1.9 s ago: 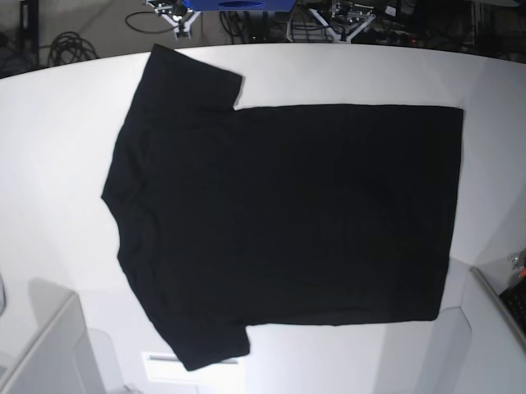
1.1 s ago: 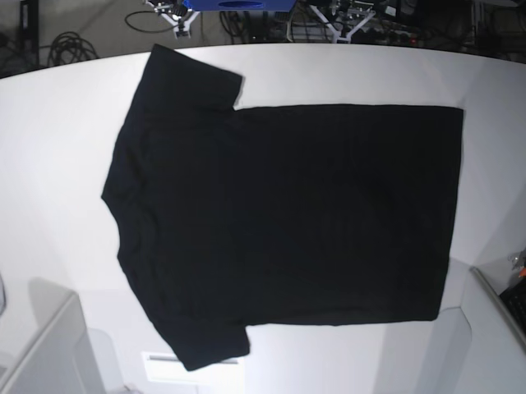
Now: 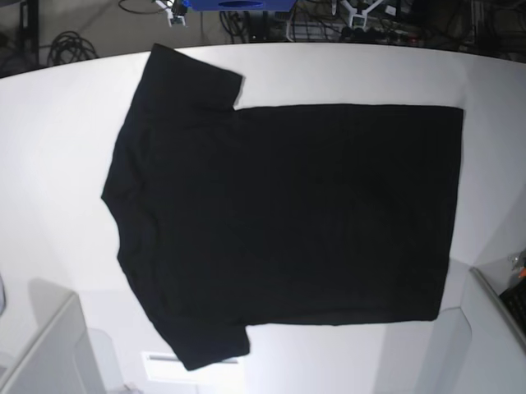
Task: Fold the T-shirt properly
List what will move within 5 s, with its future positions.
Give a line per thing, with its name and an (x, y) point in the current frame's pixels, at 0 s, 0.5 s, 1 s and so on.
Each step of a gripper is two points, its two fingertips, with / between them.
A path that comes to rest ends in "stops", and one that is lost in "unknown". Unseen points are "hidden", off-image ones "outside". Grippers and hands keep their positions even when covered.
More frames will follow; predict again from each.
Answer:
black T-shirt: (278, 211) (278, 211) (278, 211) (278, 211) (278, 211) (278, 211) (278, 211) (278, 211) (278, 211) (280, 201) (281, 190)
robot's left gripper: (353, 1)/(353, 1) outside (430, 23)/(429, 23) (479, 57)/(479, 57) (507, 72)/(487, 73) (510, 72)/(491, 74) (496, 84)/(478, 87) (468, 110)/(451, 114) (452, 124)/(449, 125) (452, 109)/(452, 109) (454, 90)/(453, 90)
robot's right gripper: outside outside (86, 40)/(86, 40) (120, 96)/(110, 91) (135, 113)/(120, 103) (155, 107)/(137, 98) (154, 96)/(153, 96) (153, 98)/(153, 98) (153, 98)/(153, 98) (152, 86)/(152, 86) (153, 68)/(153, 68)

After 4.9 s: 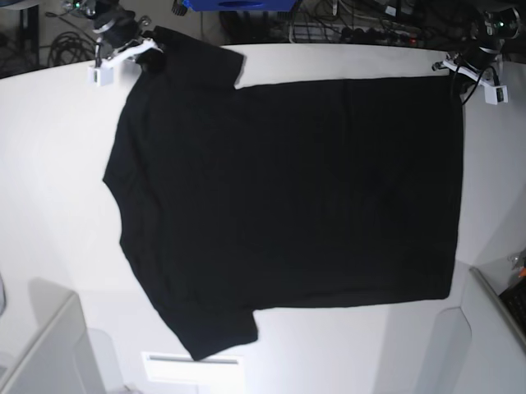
black T-shirt: (281, 191) (281, 183) (281, 185) (282, 190) (284, 207) (286, 221) (285, 225) stops
robot's left gripper: (453, 92)/(453, 92) (457, 84)/(456, 84) (454, 96)/(453, 96) (461, 127)/(460, 128) (474, 145)/(474, 145) (470, 166)/(470, 167) (471, 189)/(470, 190) (461, 194)/(460, 195) (463, 199)/(462, 200) (464, 199)/(462, 200) (504, 178)/(475, 198)
robot's right gripper: (153, 73)/(153, 73) (150, 66)/(150, 66) (153, 102)/(153, 102) (155, 145)/(154, 145) (151, 181)/(151, 181) (154, 207)/(154, 207) (157, 224)/(157, 223) (158, 232)/(158, 232) (159, 237)/(159, 237) (164, 241)/(154, 233) (120, 221)/(107, 211)

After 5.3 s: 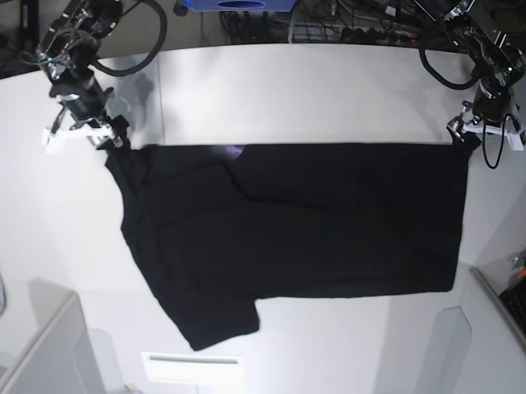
black T-shirt: (284, 227) (284, 227) (284, 227) (284, 227) (285, 225) (285, 201) (284, 170) (284, 155) (284, 148) stops
robot's left gripper: (486, 135)/(461, 156) (480, 139)/(456, 161) (467, 157)/(444, 178) (457, 163)/(446, 174) (453, 163)/(452, 164) (455, 135)/(454, 135) (459, 106)/(457, 106) (458, 90)/(457, 90) (456, 82)/(455, 82) (463, 79)/(455, 82) (521, 81)/(493, 98)
robot's right gripper: (116, 162)/(107, 147) (122, 165)/(114, 146) (122, 171)/(115, 153) (119, 173)/(112, 154) (116, 157)/(116, 156) (104, 138)/(104, 137) (103, 105)/(102, 104) (103, 86)/(103, 85) (102, 79)/(101, 78) (104, 83)/(97, 72) (63, 97)/(56, 83)

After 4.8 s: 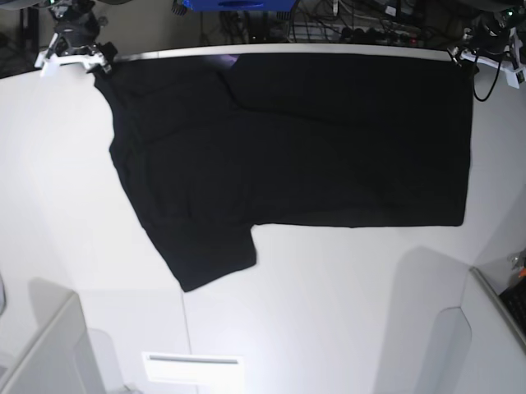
robot's left gripper: (490, 65)/(462, 80) outside/(521, 130) (516, 156)/(516, 156) (502, 155)/(502, 156) (506, 151)/(506, 151) (508, 161)/(508, 161) (512, 196)/(486, 207) (478, 216)/(453, 226) (479, 218)/(454, 229) (470, 228)/(444, 239) (448, 234)/(447, 234)
robot's right gripper: (97, 81)/(89, 67) (69, 154)/(58, 142) (118, 237)/(106, 226) (137, 262)/(120, 251) (165, 260)/(141, 254) (169, 253)/(159, 250) (165, 249)/(165, 249) stops

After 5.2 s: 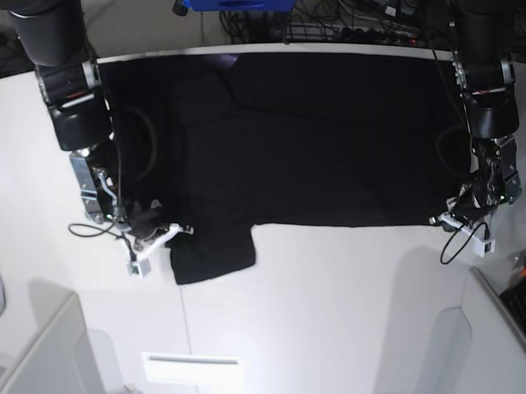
black T-shirt: (284, 148) (284, 148) (282, 146) (282, 139) (283, 131) (284, 117) (286, 112) (289, 107) (289, 106) stops
robot's left gripper: (447, 230)/(446, 230) (456, 230)/(455, 230) (468, 229)/(467, 229) (481, 217)/(480, 217) (491, 192)/(490, 193) (489, 165)/(488, 165) (484, 145)/(483, 145) (485, 124)/(484, 124) (480, 109)/(479, 108) (479, 104)/(478, 104) (479, 100)/(475, 99)
robot's right gripper: (172, 248)/(172, 248) (172, 259)/(171, 259) (149, 264)/(148, 263) (142, 245)/(142, 245) (132, 222)/(132, 222) (119, 193)/(119, 193) (127, 163)/(126, 163) (124, 142)/(124, 142) (126, 125)/(126, 125) (125, 113)/(125, 113) (125, 112)/(125, 112)

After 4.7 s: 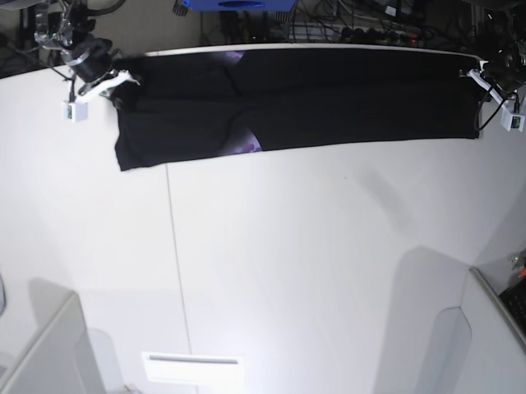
black T-shirt: (289, 102) (289, 102) (289, 102) (291, 102) (289, 124) (286, 145) (284, 149) (284, 149) (284, 149) (299, 147) (299, 147)
robot's left gripper: (477, 99)/(476, 98) (492, 101)/(467, 98) (514, 111)/(495, 110) (457, 110)/(457, 110) (454, 130)/(453, 130) (456, 161)/(456, 161) (488, 168)/(487, 168) (484, 142)/(452, 147) (466, 145)/(447, 150) (462, 147)/(461, 147) (469, 150)/(467, 150)
robot's right gripper: (125, 113)/(125, 113) (130, 113)/(120, 110) (111, 135)/(95, 130) (148, 129)/(148, 128) (139, 146)/(139, 146) (134, 177)/(133, 177) (140, 194)/(140, 194) (154, 183)/(154, 183) stops

